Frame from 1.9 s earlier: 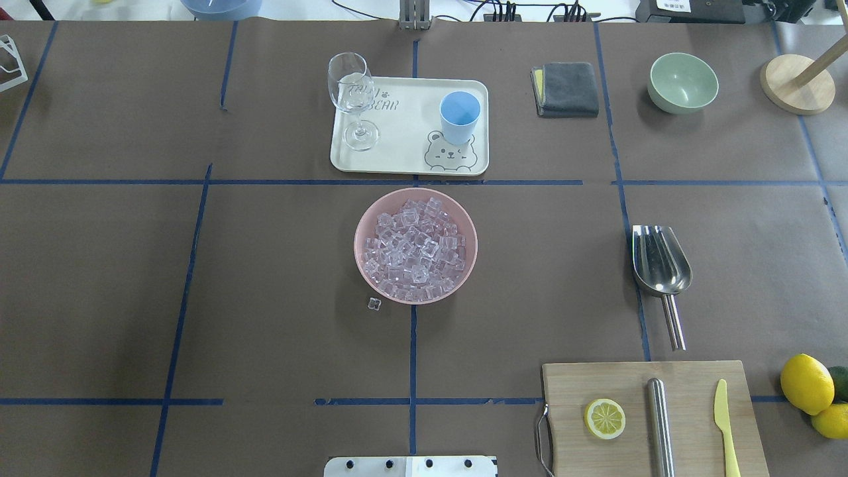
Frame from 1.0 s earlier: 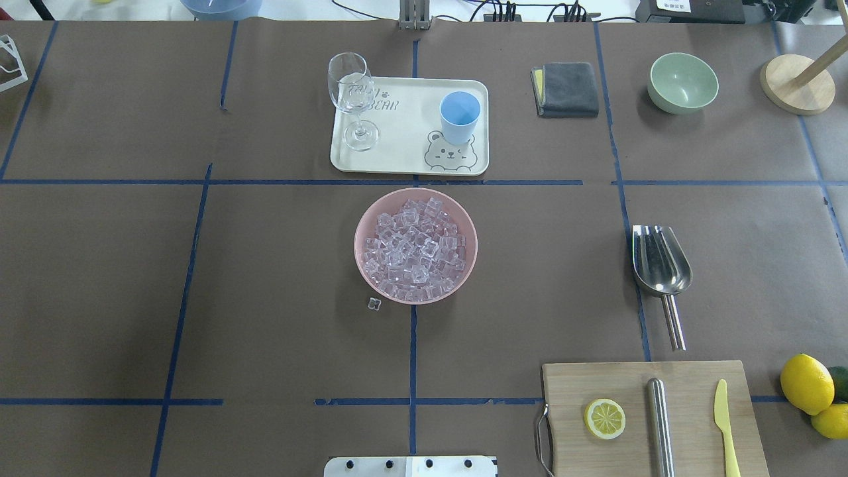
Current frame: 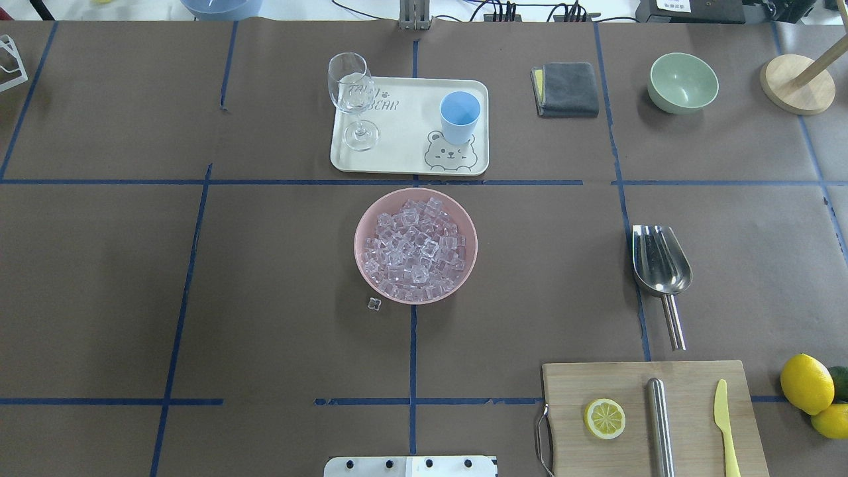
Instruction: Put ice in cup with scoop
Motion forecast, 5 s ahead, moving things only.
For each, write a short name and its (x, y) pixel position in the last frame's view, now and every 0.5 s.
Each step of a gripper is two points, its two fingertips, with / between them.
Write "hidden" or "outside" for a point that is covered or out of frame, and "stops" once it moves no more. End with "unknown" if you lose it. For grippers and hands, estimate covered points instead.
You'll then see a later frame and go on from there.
robot's left gripper: outside outside (67, 98)/(84, 140) (182, 164)/(183, 211) (270, 215)/(265, 264) (328, 243)/(326, 290) (360, 247)/(362, 295) (366, 245)/(369, 292) stops
robot's right gripper: outside outside outside outside (805, 233)/outside (748, 246)/(800, 245) (705, 267)/(759, 270) (673, 293)/(728, 300) (657, 321)/(710, 327) (655, 340)/(704, 341) (646, 338)/(688, 339)

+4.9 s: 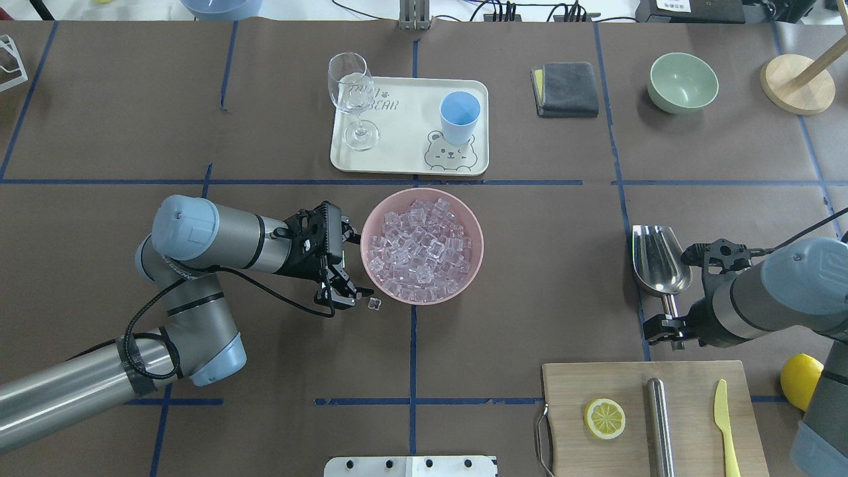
metal scoop: (662, 273) (663, 273) (664, 273) (656, 267) (646, 261) (634, 258) (584, 253) (531, 259) (493, 261) hidden hidden
robot's right gripper: (646, 338)/(690, 339) (650, 338)/(689, 339) (657, 338)/(684, 339) (666, 335)/(678, 334) (673, 329)/(684, 324) (683, 323)/(692, 314) (644, 319)/(654, 309) (601, 316)/(611, 305) (575, 294)/(583, 281) (549, 284)/(556, 270) (545, 283)/(552, 269)

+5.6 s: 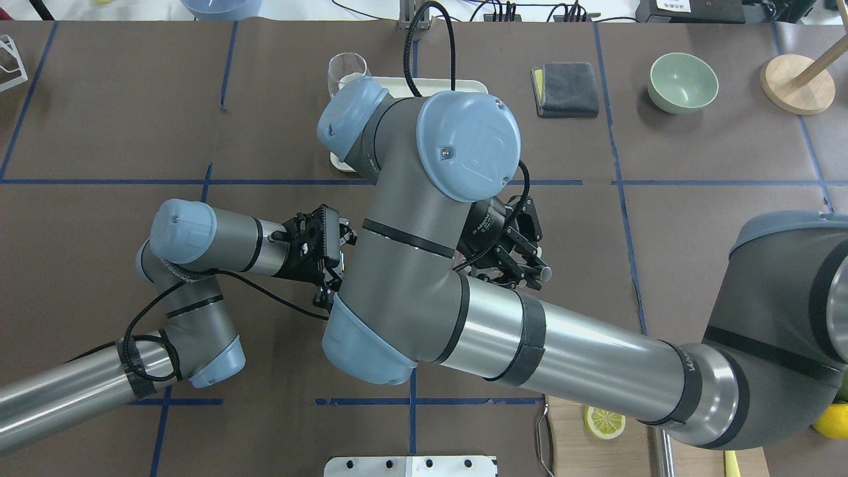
metal scoop: hidden hidden hidden hidden (450, 268) (449, 260) (450, 254) (495, 180) (516, 127) hidden hidden
robot's right gripper: (536, 286)/(543, 273) (516, 285)/(522, 272) (508, 289)/(514, 277) (513, 295)/(518, 284) (525, 302)/(531, 291) (529, 302)/(534, 290) (531, 286)/(538, 275) (557, 246)/(566, 237) (569, 195)/(580, 187) (574, 162)/(584, 154) (581, 158)/(589, 149)

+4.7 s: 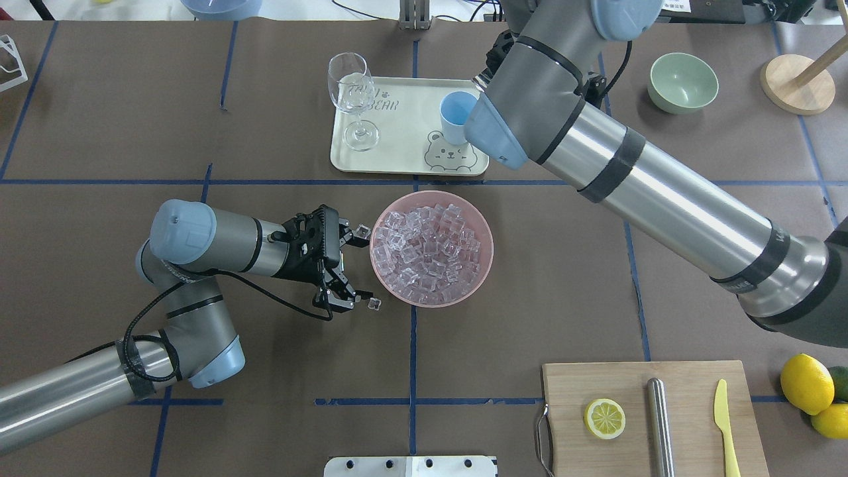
metal scoop: hidden hidden hidden hidden hidden hidden hidden hidden (682, 142) (701, 176) (705, 225)
robot's right gripper: (573, 157)/(583, 148) (590, 159)/(599, 149) (601, 152)/(608, 142) (601, 146)/(609, 136) (601, 145)/(608, 135) (600, 145)/(607, 135) (603, 142)/(612, 133) (645, 146)/(655, 138) (718, 216)/(732, 211) (734, 270)/(748, 267) (722, 307)/(736, 305)

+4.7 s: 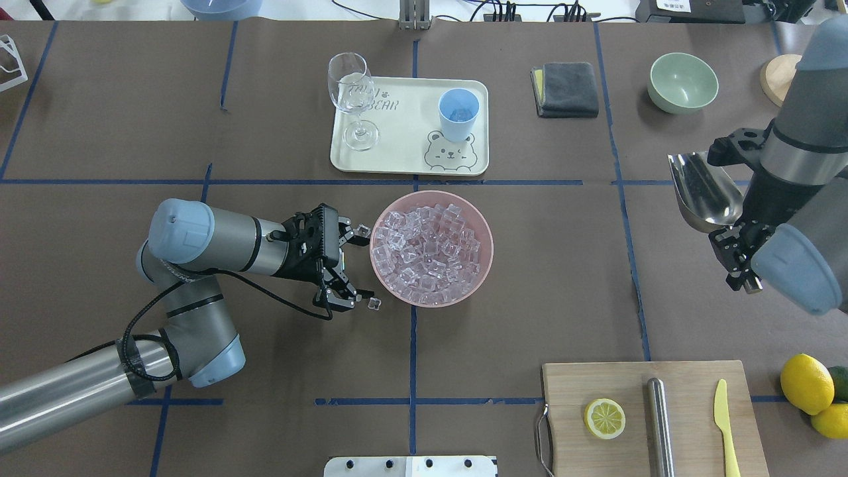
metal scoop: (710, 204) (701, 244) (684, 263) (674, 271) stops
robot's left gripper: (368, 246)/(370, 294) (368, 246)/(370, 294) (368, 246)/(370, 294) (368, 246)/(370, 294) (369, 247)/(370, 295) (367, 247)/(369, 295) (365, 246)/(367, 294) (362, 244)/(364, 292) (335, 220)/(339, 267) (235, 141)/(245, 185) (102, 65)/(123, 107)
robot's right gripper: (731, 287)/(745, 285) (713, 324)/(726, 323) (685, 340)/(698, 339) (674, 344)/(687, 344) (662, 342)/(688, 341) (650, 308)/(706, 306) (706, 234)/(765, 227) (845, 210)/outside outside outside outside

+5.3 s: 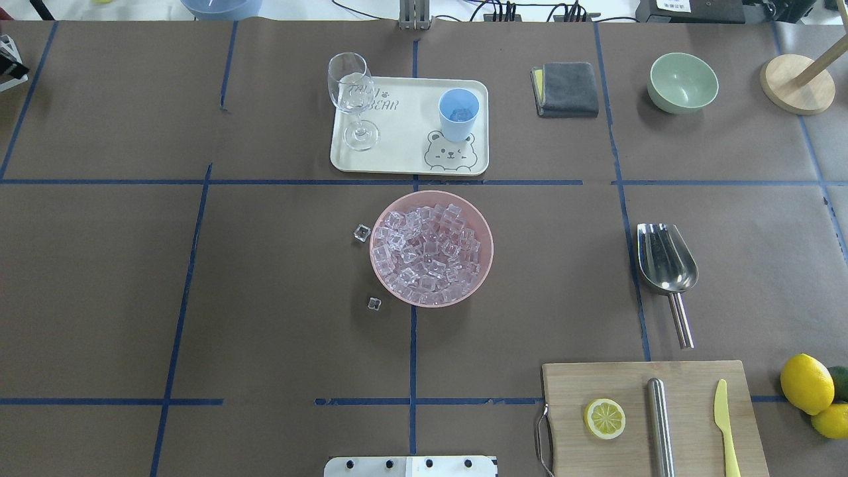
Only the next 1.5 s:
robot's left gripper: outside/(23, 75) outside outside outside

